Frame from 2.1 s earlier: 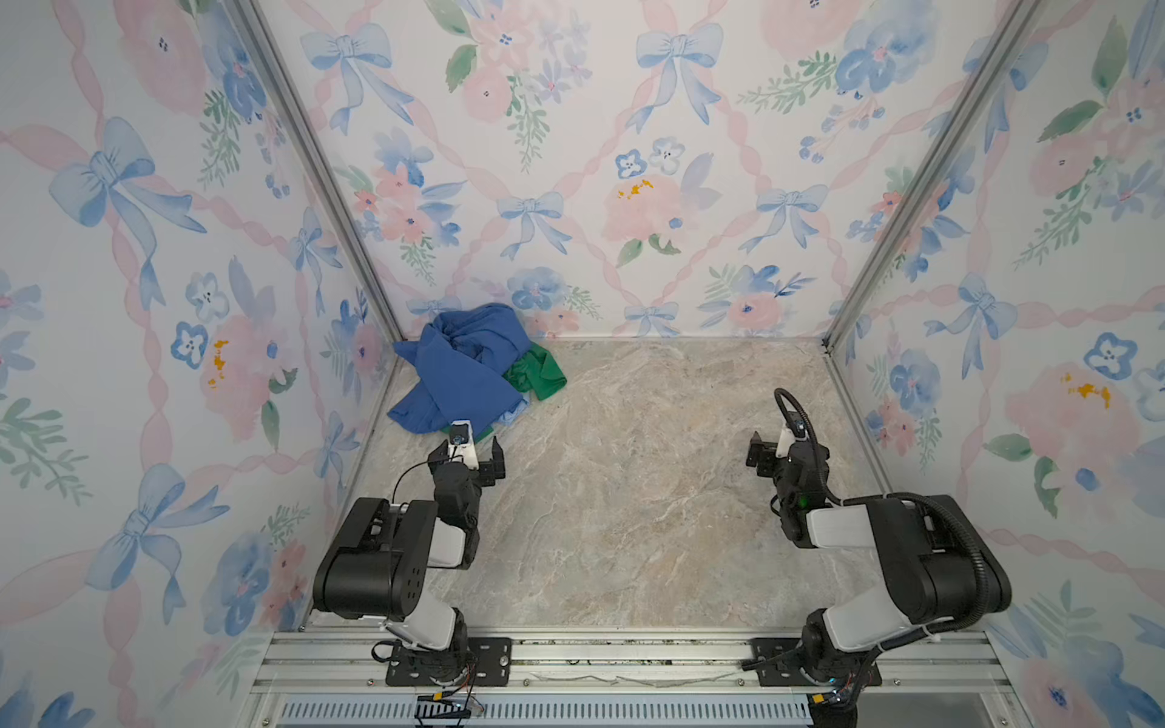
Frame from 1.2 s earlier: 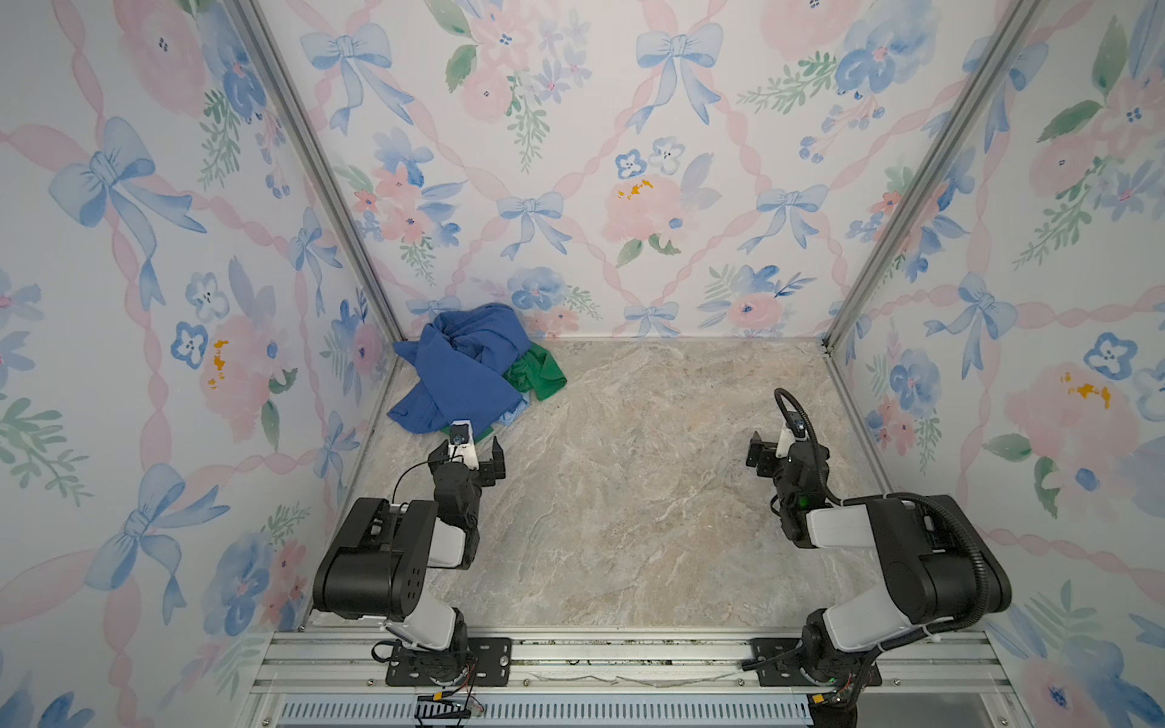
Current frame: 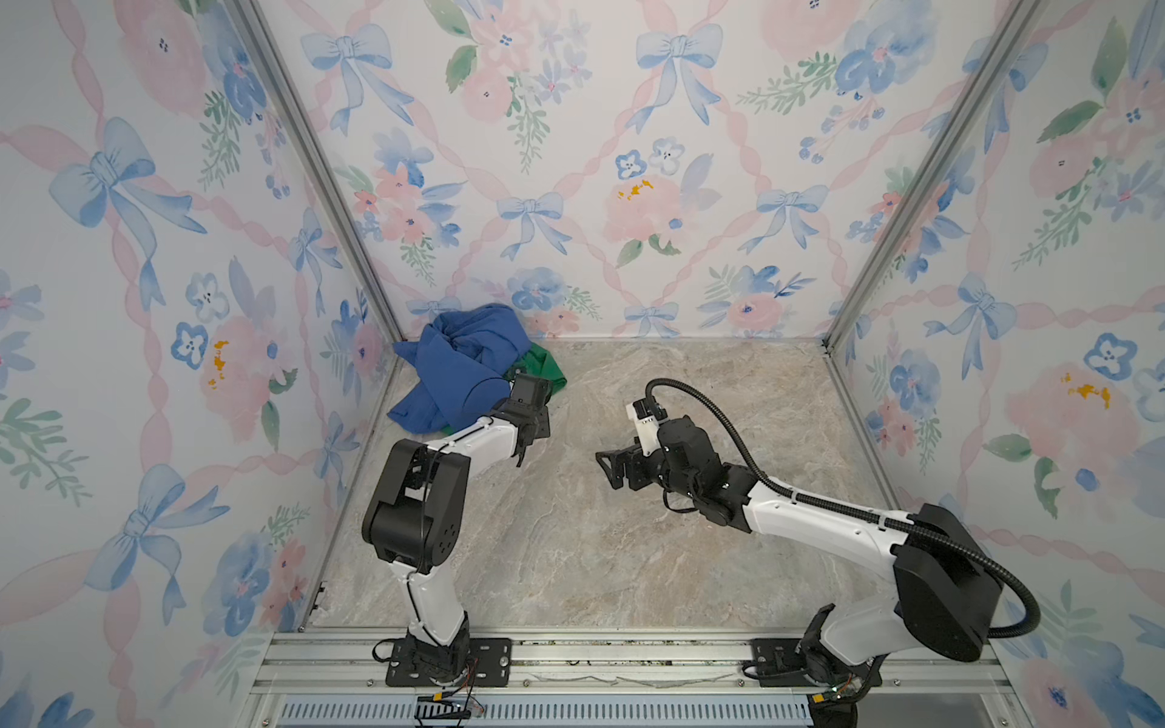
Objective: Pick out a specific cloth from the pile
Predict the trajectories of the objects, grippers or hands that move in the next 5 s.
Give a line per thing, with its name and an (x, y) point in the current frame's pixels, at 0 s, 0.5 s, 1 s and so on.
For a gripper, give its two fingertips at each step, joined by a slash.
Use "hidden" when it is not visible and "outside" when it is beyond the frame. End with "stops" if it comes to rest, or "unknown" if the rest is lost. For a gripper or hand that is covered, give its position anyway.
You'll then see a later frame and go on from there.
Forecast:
light blue cloth: hidden hidden hidden hidden hidden (497, 383) (528, 368) (533, 409) (521, 406) (532, 386) (789, 392)
dark blue cloth: (459, 369) (459, 369) (459, 369) (458, 368) (460, 362) (467, 356) (459, 400) (448, 399) stops
green cloth: (526, 379) (526, 379) (526, 379) (527, 380) (530, 379) (533, 375) (506, 426) (546, 404) hidden (551, 404) (541, 395)
robot's left gripper: (519, 420)/(534, 419) (511, 423)/(526, 422) (507, 413)/(526, 413) (506, 416)/(508, 415) (483, 356)/(485, 355) (468, 261)/(470, 260) (472, 238)/(474, 237) (458, 370)/(501, 361) (455, 444)/(502, 429) (462, 437)/(508, 422) (510, 408)/(554, 406)
robot's right gripper: (598, 455)/(635, 440) (598, 456)/(636, 441) (600, 457)/(638, 441) (599, 456)/(636, 440) (598, 458)/(636, 443) (605, 452)/(645, 437) (662, 430)/(704, 423) (643, 444)/(683, 436) (524, 418)/(555, 408) (580, 323)/(580, 323) (877, 261)/(878, 261)

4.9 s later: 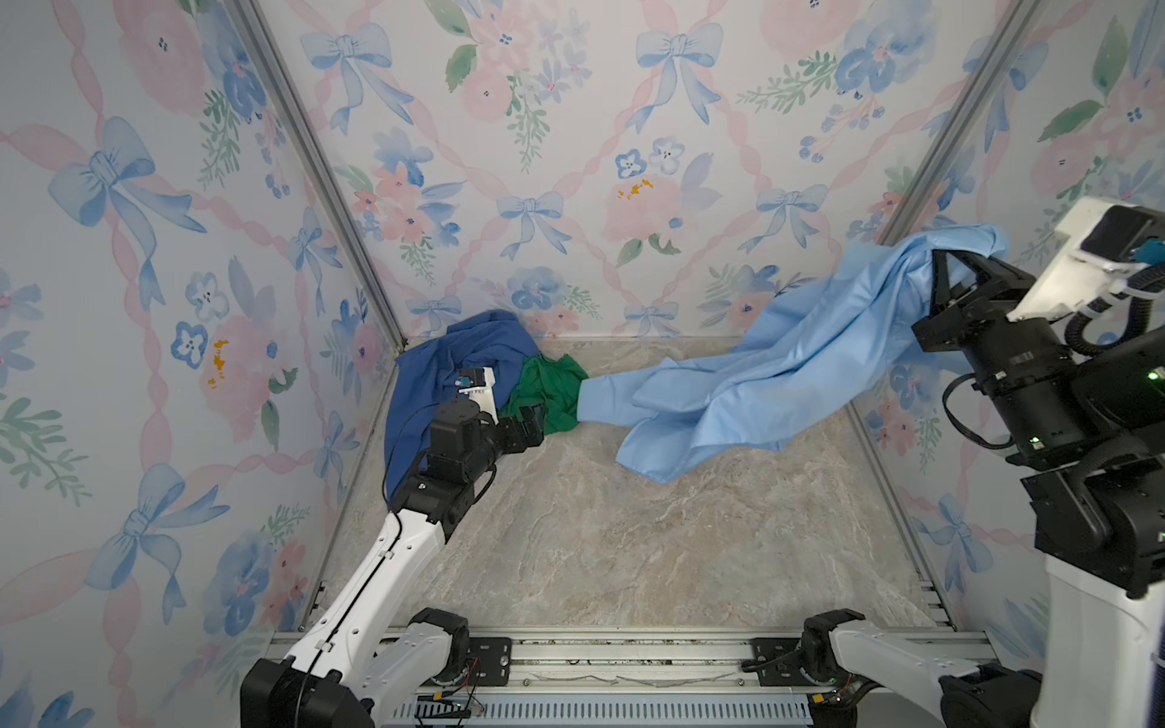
light blue cloth: (792, 369) (775, 480) (768, 493) (768, 494) (766, 491) (746, 404) (746, 393) (764, 415) (764, 415) (764, 414) (756, 410)
robot's left gripper: (500, 411)/(543, 406) (525, 405)/(568, 407) (604, 407)/(641, 429) (606, 422)/(639, 450) (596, 417)/(631, 446) (574, 405)/(614, 428) (564, 398)/(608, 420) (564, 399)/(608, 421) (569, 405)/(611, 425) stops
robot's right gripper: (920, 241)/(921, 241) (727, 350)/(728, 350) (784, 449)/(815, 457) (710, 498)/(757, 494) (707, 497)/(709, 497) (729, 342)/(730, 343) (774, 355)/(775, 356) (785, 392)/(788, 394) (797, 392)/(836, 413) (844, 441)/(877, 476) (845, 451)/(860, 468)

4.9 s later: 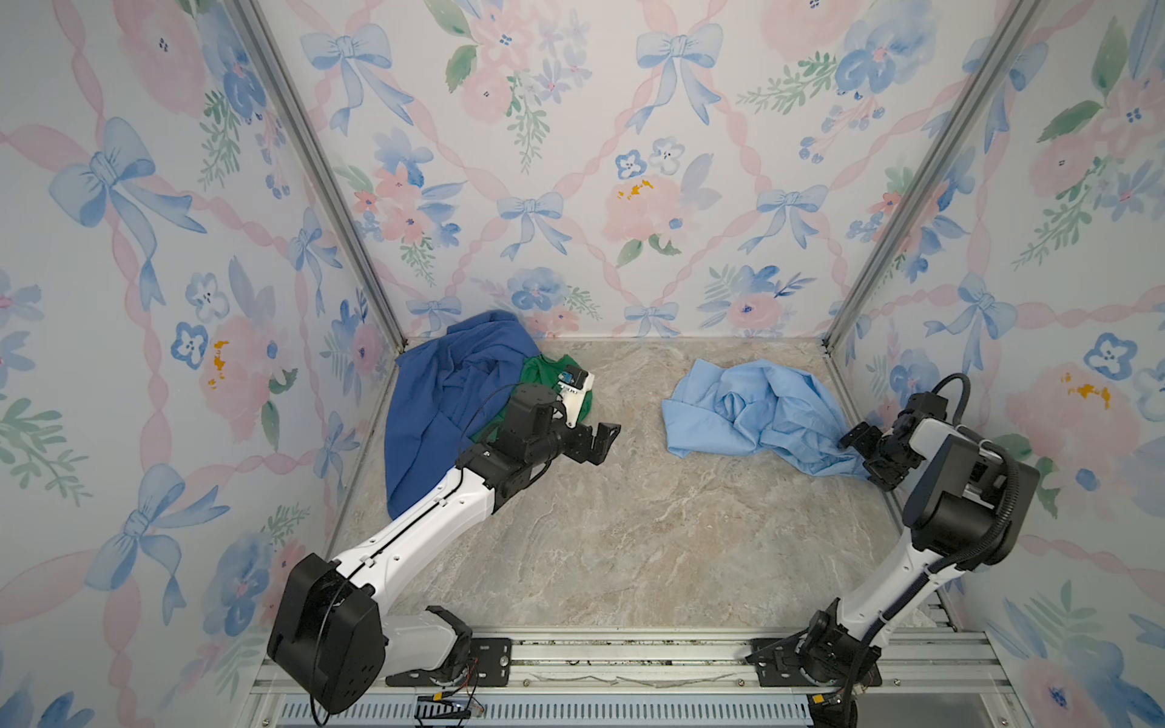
light blue cloth: (761, 413) (741, 403) (721, 406) (723, 412) (743, 407) (745, 404) (753, 389) (776, 377) (780, 379) stops
robot's left gripper: (578, 408)/(619, 428) (572, 406)/(614, 426) (557, 415)/(601, 433) (546, 414)/(591, 430) (549, 417)/(592, 433) (548, 417)/(591, 433) (542, 414)/(585, 429) (542, 414)/(585, 429) (539, 412)/(584, 427) (535, 411)/(580, 425) (503, 404)/(552, 410)
robot's right gripper: (841, 447)/(869, 477) (836, 433)/(836, 434) (710, 342)/(711, 342) (686, 422)/(693, 424) (696, 402)/(741, 397) (710, 435)/(751, 425) (732, 410)/(734, 411) (780, 381)/(781, 383) (762, 401)/(764, 405) (764, 377)/(786, 407) (771, 369)/(802, 395)

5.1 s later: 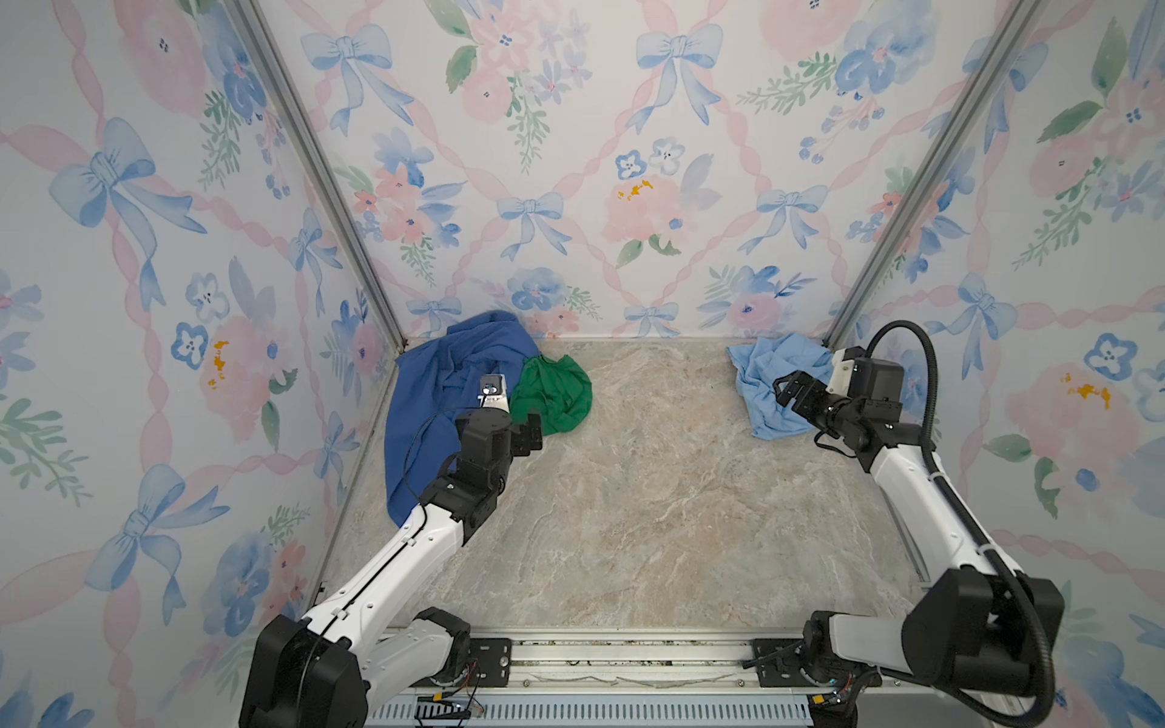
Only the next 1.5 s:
robot's left gripper: (482, 410)/(533, 410) (442, 453)/(489, 450) (444, 443)/(492, 440) (446, 443)/(493, 440)
robot's right gripper: (775, 383)/(810, 405) (774, 469)/(821, 479) (760, 455)/(804, 459) (747, 433)/(790, 434)

